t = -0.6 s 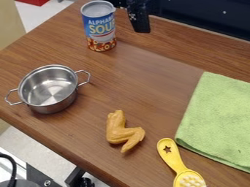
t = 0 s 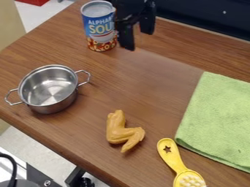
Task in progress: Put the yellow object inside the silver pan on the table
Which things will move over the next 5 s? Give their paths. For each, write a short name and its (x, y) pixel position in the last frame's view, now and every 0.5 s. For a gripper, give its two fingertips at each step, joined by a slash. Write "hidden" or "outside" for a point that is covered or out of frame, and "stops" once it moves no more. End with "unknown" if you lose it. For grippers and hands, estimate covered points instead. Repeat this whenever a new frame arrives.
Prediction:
yellow toy chicken wing: (123, 132) (123, 132) (123, 132) (123, 132) (123, 132) (123, 132) (127, 118) (132, 101) (120, 80) (84, 57) (60, 63)
black robot gripper: (129, 50)/(147, 34) (112, 71)/(140, 62) (95, 92)/(132, 90) (97, 102)/(131, 100) (98, 113)/(130, 111) (100, 123)/(129, 121) (104, 114)/(130, 109) (109, 99)/(133, 93) (98, 80)/(120, 72) (63, 59)/(84, 51) (40, 63)/(61, 56)

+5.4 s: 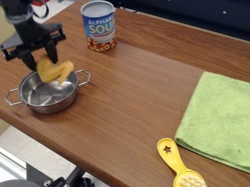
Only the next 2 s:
yellow toy chicken wing: (54, 70) (56, 81) (51, 90) stops
black robot gripper: (34, 70)/(55, 63) (35, 78)/(58, 69) (32, 76)/(63, 62) (40, 74)/(73, 60) (56, 76)/(92, 63)

